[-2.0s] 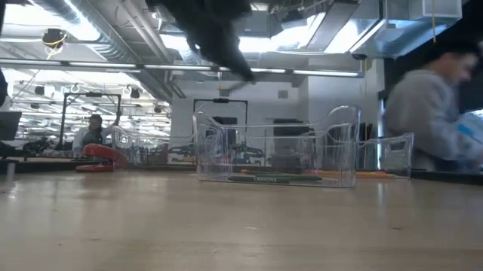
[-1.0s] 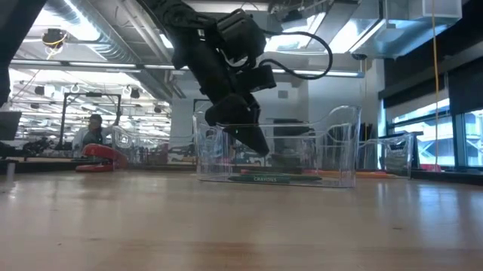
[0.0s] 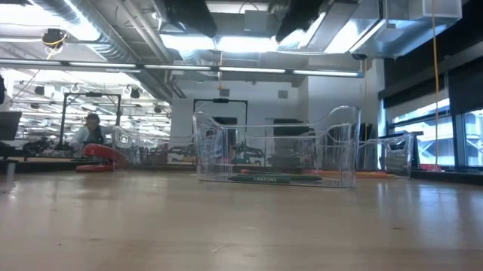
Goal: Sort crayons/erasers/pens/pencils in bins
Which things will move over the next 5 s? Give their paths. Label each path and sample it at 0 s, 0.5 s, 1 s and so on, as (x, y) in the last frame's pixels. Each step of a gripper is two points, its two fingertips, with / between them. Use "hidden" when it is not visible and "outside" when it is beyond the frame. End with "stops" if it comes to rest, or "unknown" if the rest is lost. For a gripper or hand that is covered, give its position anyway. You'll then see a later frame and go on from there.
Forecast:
robot's left gripper: (214, 35)/(216, 32) (199, 46)/(201, 45) (191, 52)/(193, 51) (192, 50)/(193, 49) (191, 50)/(193, 49) (189, 51)/(191, 51) stops
robot's right gripper: (276, 38)/(276, 41) (260, 120)/(261, 121) (251, 133)/(252, 135) (248, 136)/(249, 136) (251, 142)/(252, 142) (243, 141)/(243, 144) (255, 143)/(257, 143) (258, 149)/(262, 150) (246, 145)/(249, 146) (251, 161)/(253, 160) (260, 173)/(261, 172)

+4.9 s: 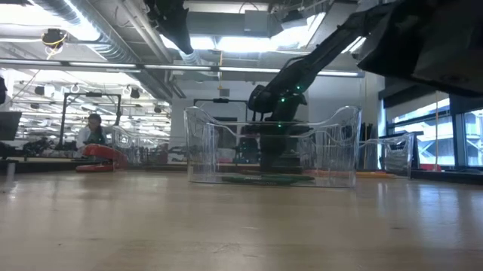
orange pencil: (279, 172) (277, 172) (277, 172) (277, 172) (277, 172) (286, 172) stops
robot's right gripper: (261, 173)/(262, 172) (253, 164)/(255, 164) (247, 158)/(249, 159) (251, 169)/(252, 169) (251, 169)/(253, 169) (260, 171)/(263, 171) (259, 160)/(263, 160) (261, 160)/(267, 161) (260, 168)/(266, 169) (261, 174)/(266, 174) (261, 174)/(263, 174)

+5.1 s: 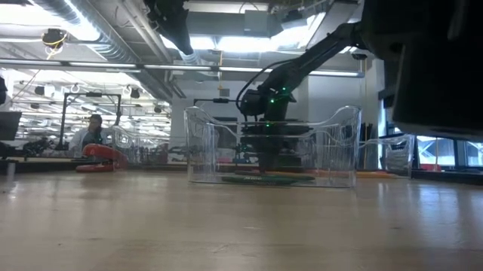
orange pencil: (287, 173) (287, 173) (283, 163) (281, 130) (287, 105) (312, 95) (326, 87) (342, 109) (353, 142) (355, 162) (355, 172)
robot's right gripper: (261, 174)/(263, 174) (259, 174)/(260, 174) (253, 161)/(254, 162) (251, 128)/(252, 129) (260, 101)/(261, 102) (287, 101)/(288, 101) (298, 87)/(299, 87) (315, 109)/(316, 109) (329, 143)/(329, 143) (332, 148)/(333, 148) (332, 148)/(333, 147)

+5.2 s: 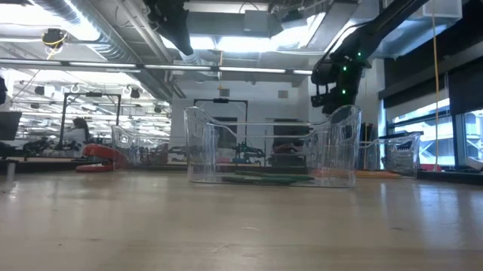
robot's left gripper: (189, 54)/(190, 54) (187, 58)/(190, 58) (205, 72)/(206, 70) (229, 97)/(227, 97) (238, 134)/(236, 135) (231, 116)/(231, 116) (219, 93)/(220, 93) stops
robot's right gripper: (332, 143)/(334, 142) (298, 106)/(298, 107) (275, 59)/(276, 62) (270, 66)/(272, 69) (275, 67)/(278, 71) (263, 111)/(265, 113) (254, 147)/(258, 148) (237, 155)/(243, 157) (238, 165)/(244, 166) (245, 169)/(251, 170) (247, 173)/(252, 174)

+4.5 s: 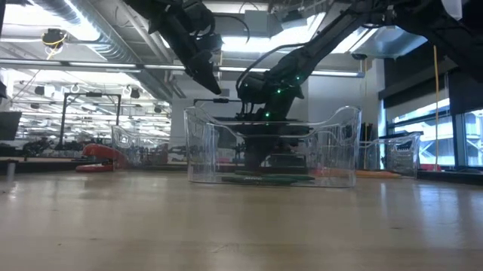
dark green pen: (269, 174) (272, 174) (275, 174) (276, 173) (276, 172) (276, 170) (268, 150) (246, 136) (215, 128) (185, 120) (185, 120)
robot's left gripper: (218, 92)/(219, 92) (218, 93)/(219, 92) (218, 93)/(219, 92) (218, 93)/(219, 92) (218, 93)/(219, 92) (217, 93)/(218, 93) (215, 94)/(215, 94) (195, 75)/(196, 75) (178, 69)/(180, 69) (171, 72)/(173, 72) (171, 72)/(173, 72)
robot's right gripper: (245, 169)/(251, 170) (247, 173)/(252, 174) (258, 177)/(263, 176) (261, 175)/(263, 175) (259, 174)/(260, 175) (262, 174)/(263, 174) (251, 152)/(252, 152) (234, 121)/(235, 121) (195, 92)/(196, 92) (186, 120)/(187, 120) (184, 120)/(186, 121)

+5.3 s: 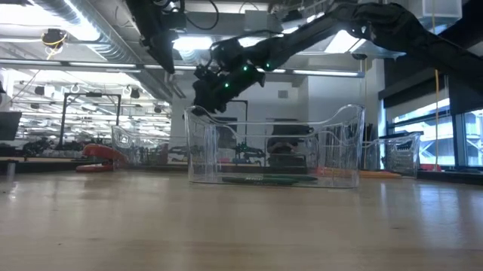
robot's left gripper: (171, 72)/(172, 72) (167, 65)/(167, 65) (150, 31)/(150, 31) (134, 37)/(134, 37) (126, 44)/(126, 44) (131, 49)/(131, 49) (137, 62)/(137, 62) (136, 62)/(136, 62) (137, 67)/(137, 67) stops
robot's right gripper: (183, 116)/(186, 117) (219, 74)/(219, 74) (256, 20)/(256, 20) outside outside outside outside outside outside (395, 28)/(395, 28) (397, 41)/(396, 41)

